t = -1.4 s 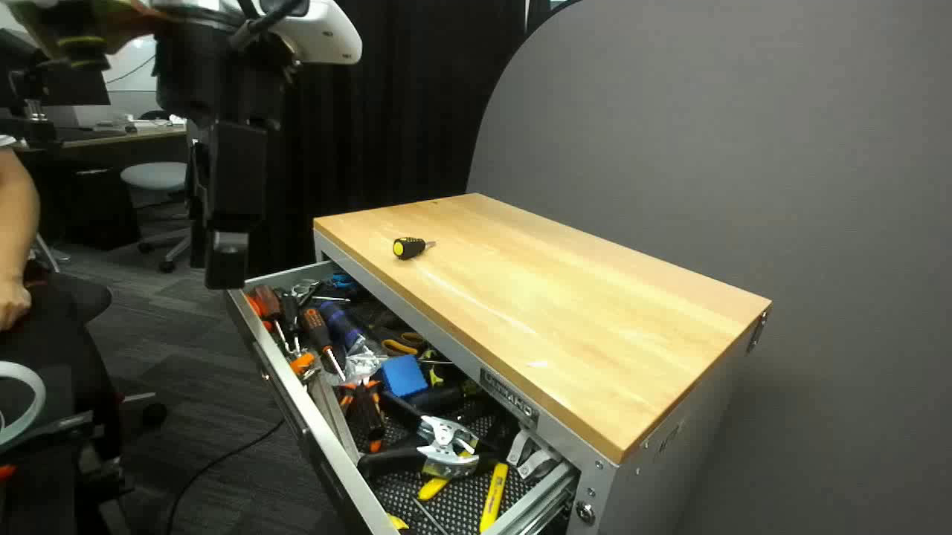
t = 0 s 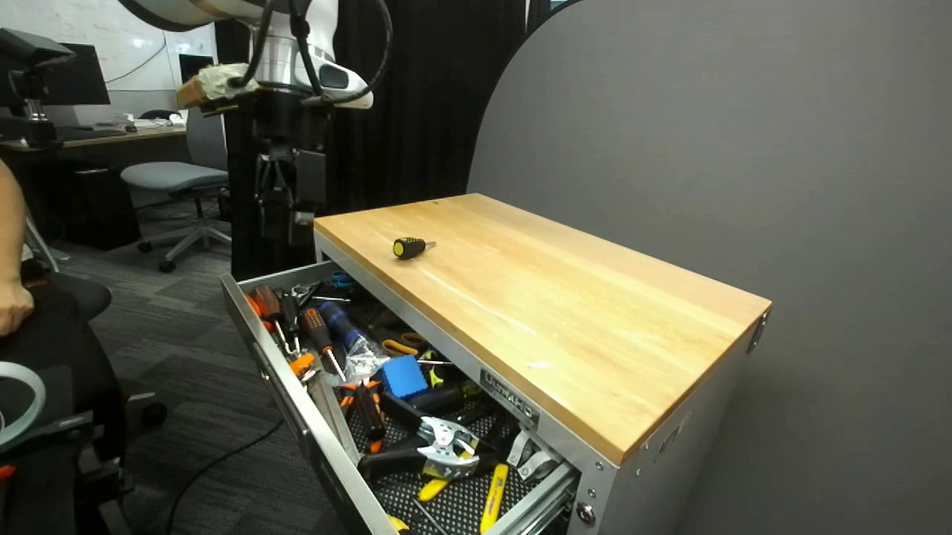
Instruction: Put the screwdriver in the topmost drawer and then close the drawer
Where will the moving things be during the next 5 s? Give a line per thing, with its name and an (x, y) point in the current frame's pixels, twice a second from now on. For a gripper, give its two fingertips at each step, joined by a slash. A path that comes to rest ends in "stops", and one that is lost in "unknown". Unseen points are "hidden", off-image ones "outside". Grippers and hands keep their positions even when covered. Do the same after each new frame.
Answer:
stubby black and yellow screwdriver: (412, 248) (412, 248) (412, 248) (413, 251) (415, 258) (408, 272) (368, 308) (333, 351) (333, 366) hidden hidden
gripper: (300, 246)/(273, 239) (365, 245)/(338, 236) (405, 262)/(379, 248) (420, 253)/(395, 242) (417, 258)/(406, 254) (419, 278)/(408, 274) (366, 319)/(360, 312) (332, 346)/(330, 336) (314, 370)/(303, 345) (267, 431)/(255, 392) (252, 441)/(250, 426)

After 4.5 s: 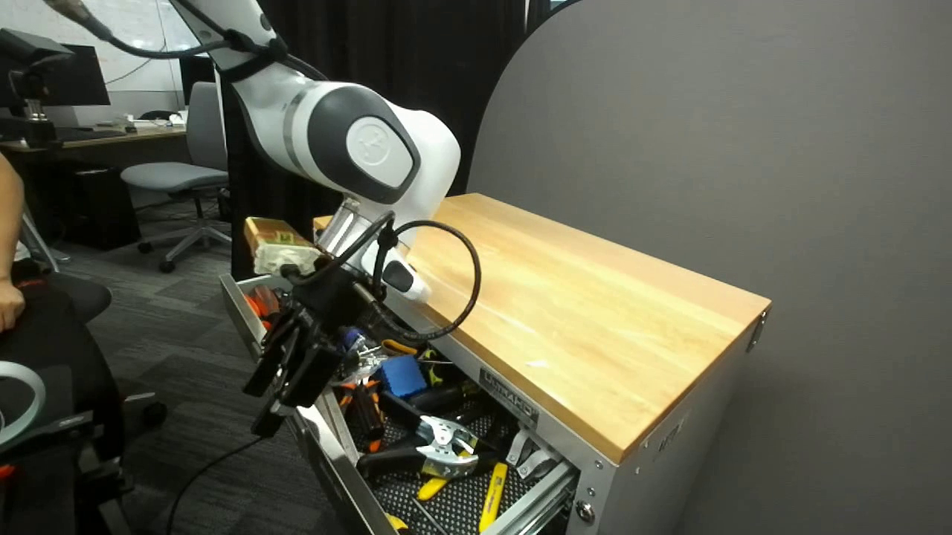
metal tool drawer with black front: (396, 404) (406, 401) (416, 397) (434, 395) (451, 394) (456, 390) (458, 388) stops
gripper: (264, 434)/(253, 396) (253, 439)/(251, 425) (288, 405)/(289, 402) (332, 380)/(334, 377) (353, 361)/(355, 358) (367, 345)/(369, 342) (368, 339)/(369, 336) (363, 329)/(362, 326) (364, 336)/(362, 334) (375, 332)/(374, 330) (381, 339)/(377, 331)

